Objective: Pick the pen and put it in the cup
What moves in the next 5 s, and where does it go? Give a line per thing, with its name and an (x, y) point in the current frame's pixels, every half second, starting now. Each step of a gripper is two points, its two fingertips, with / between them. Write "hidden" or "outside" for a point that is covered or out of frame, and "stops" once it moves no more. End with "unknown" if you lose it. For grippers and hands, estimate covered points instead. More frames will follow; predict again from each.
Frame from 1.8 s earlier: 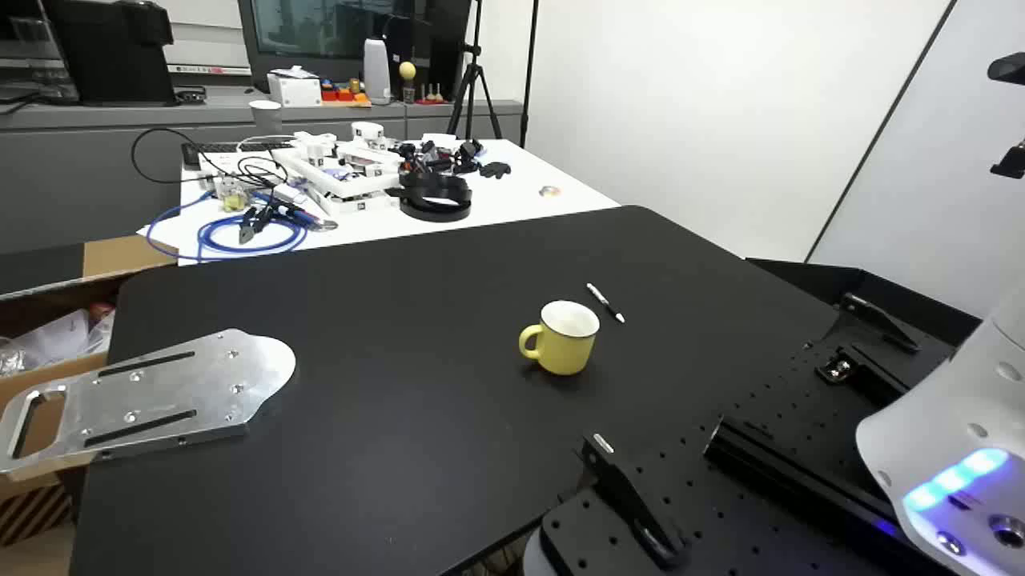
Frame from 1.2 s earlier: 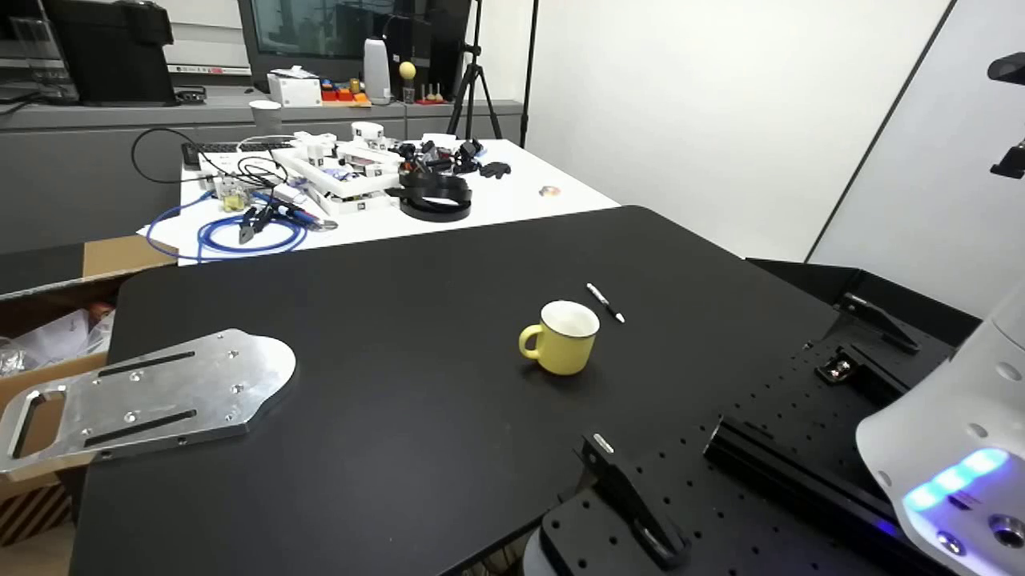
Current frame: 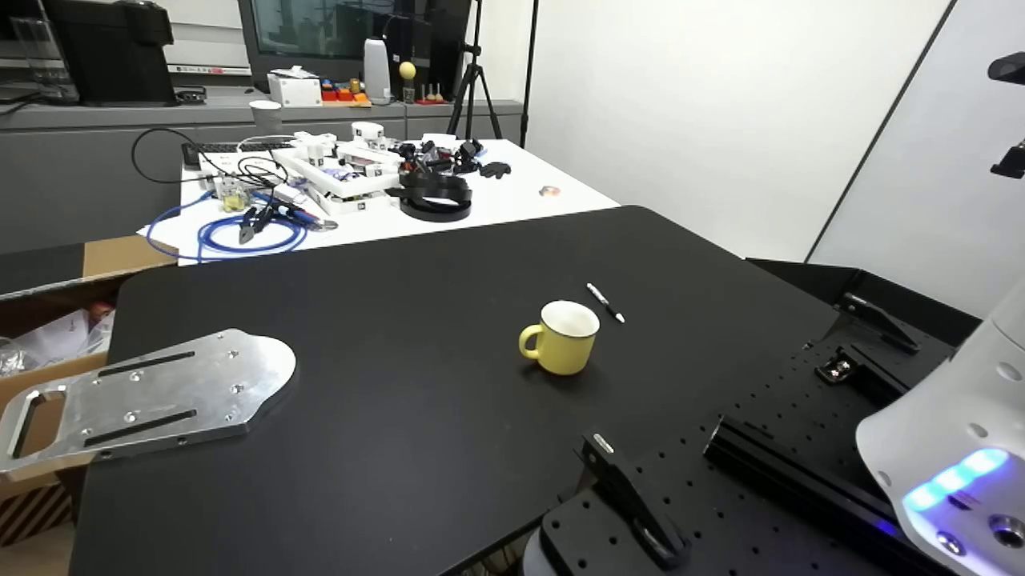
gripper: outside outside outside (728, 26)/(687, 17) (685, 121)/(645, 118) (677, 153)/(638, 153) (677, 153)/(637, 152) (675, 166)/(635, 166) (666, 205)/(627, 207) (644, 240)/(606, 239) (631, 265)/(595, 264)

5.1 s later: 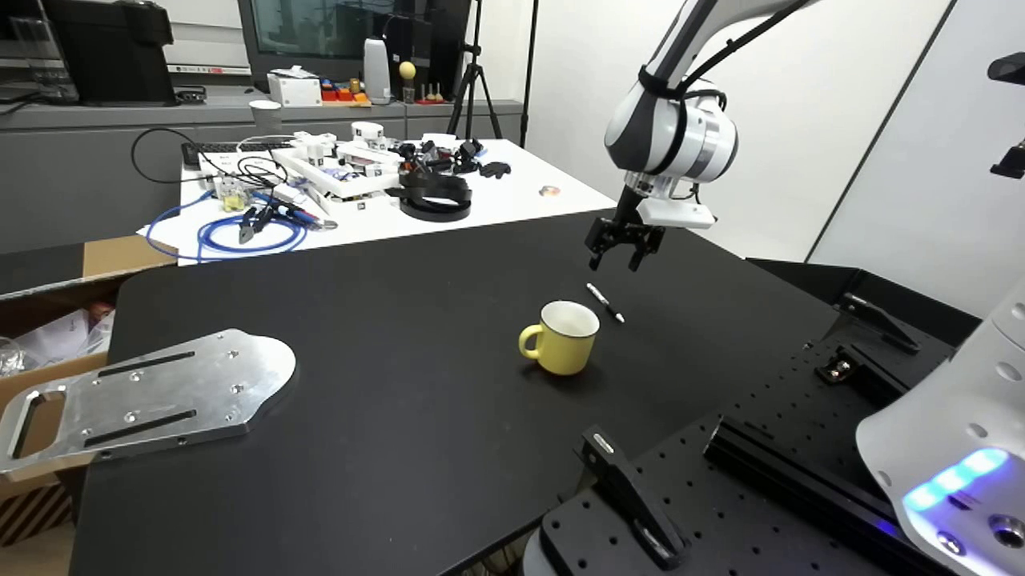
black and white pen: (605, 302) (605, 302) (605, 302) (605, 302) (605, 302) (615, 287) (625, 269) (623, 246) (612, 230) stops
gripper: (631, 268)/(595, 267) (628, 282)/(593, 285) (626, 293)/(591, 299) (623, 302)/(594, 308) (613, 302)/(601, 304) (619, 293)/(614, 294) (630, 269)/(625, 269) (627, 247)/(622, 247) (612, 228)/(606, 227) (617, 230)/(611, 229) (620, 227)/(614, 226)

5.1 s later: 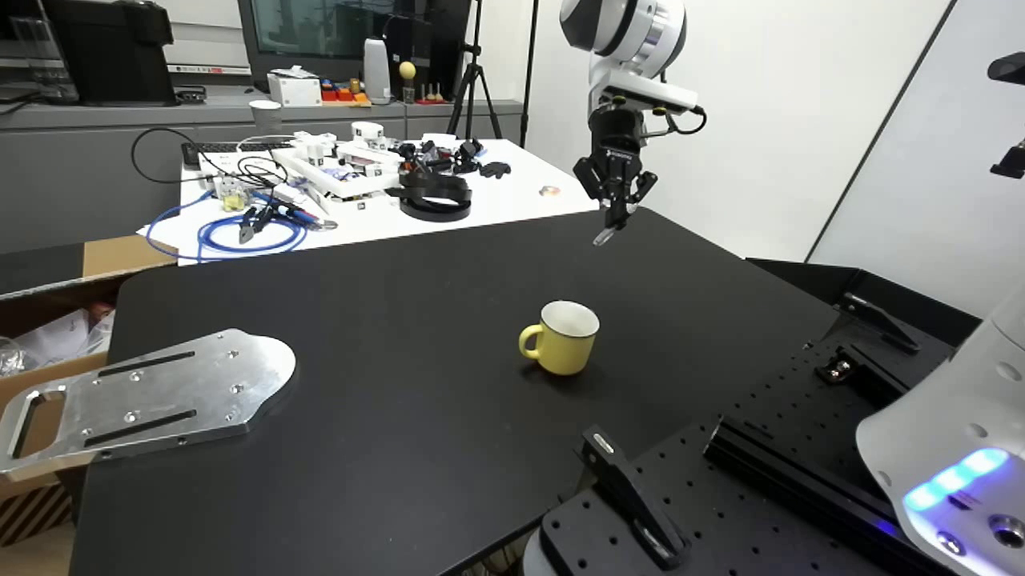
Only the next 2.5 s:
black and white pen: (612, 226) (605, 244) (601, 264) (593, 286) (583, 309) (573, 330)
gripper: (619, 228)/(611, 227) (609, 244)/(602, 243) (608, 264)/(600, 262) (600, 289)/(592, 287) (588, 309)/(581, 307) (590, 311)/(567, 303)

